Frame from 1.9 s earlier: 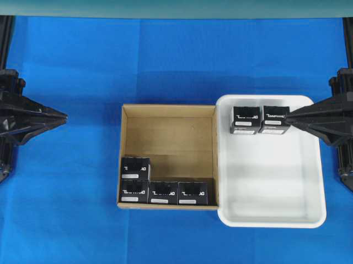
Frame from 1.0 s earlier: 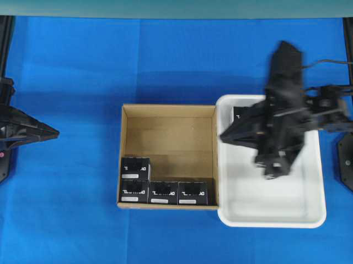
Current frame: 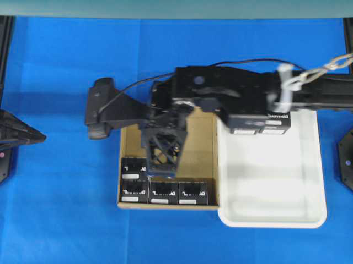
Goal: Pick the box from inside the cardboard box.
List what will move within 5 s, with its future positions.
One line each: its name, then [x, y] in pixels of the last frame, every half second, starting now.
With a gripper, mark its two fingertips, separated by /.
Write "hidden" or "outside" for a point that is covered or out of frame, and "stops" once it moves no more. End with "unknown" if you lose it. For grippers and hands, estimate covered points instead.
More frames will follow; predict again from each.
small black box with white label: [136, 168] [136, 168] [136, 168] [136, 168] [136, 168] [136, 168] [136, 163] [137, 143] stops
robot's left gripper: [34, 132]/[34, 132] [34, 132]/[34, 132] [32, 133]/[32, 133] [28, 132]/[28, 132] [25, 133]/[25, 133] [25, 133]/[25, 133] [25, 133]/[25, 133] [25, 132]/[25, 132] [25, 133]/[25, 133] [25, 133]/[25, 133] [22, 131]/[22, 131]
robot's right gripper: [151, 147]/[151, 146] [140, 151]/[140, 149] [135, 167]/[136, 130] [130, 178]/[133, 143] [126, 181]/[130, 148] [128, 182]/[132, 150] [129, 177]/[134, 145] [133, 154]/[138, 124] [132, 155]/[138, 124] [130, 154]/[135, 122] [123, 121]/[125, 79]

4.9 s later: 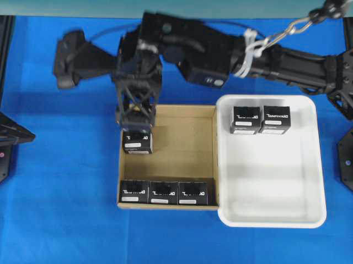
small black box with white label: [137, 141] [137, 141] [137, 141] [137, 141] [138, 141] [144, 128] [150, 115] [158, 102] [195, 93] [241, 115] [253, 142]
robot's right gripper: [129, 127]/[130, 87] [127, 122]/[129, 81] [137, 156]/[136, 120] [135, 157]/[134, 122] [135, 154]/[134, 120] [134, 157]/[133, 125] [132, 153]/[132, 132] [149, 121]/[150, 96] [189, 110]/[189, 82] [237, 130]/[237, 103] [250, 156]/[249, 133]

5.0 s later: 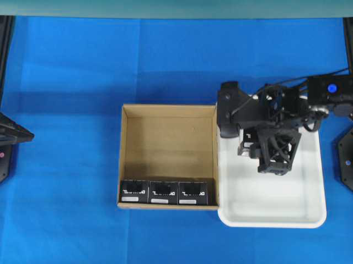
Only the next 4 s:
small black box with white label: [253, 142] [246, 150] [243, 151] stops
robot's right gripper: [250, 155]/[249, 132] [242, 165]/[241, 143] [239, 165]/[238, 145] [239, 164]/[238, 143] [238, 169]/[237, 137] [237, 152]/[237, 115] [246, 143]/[247, 103] stops

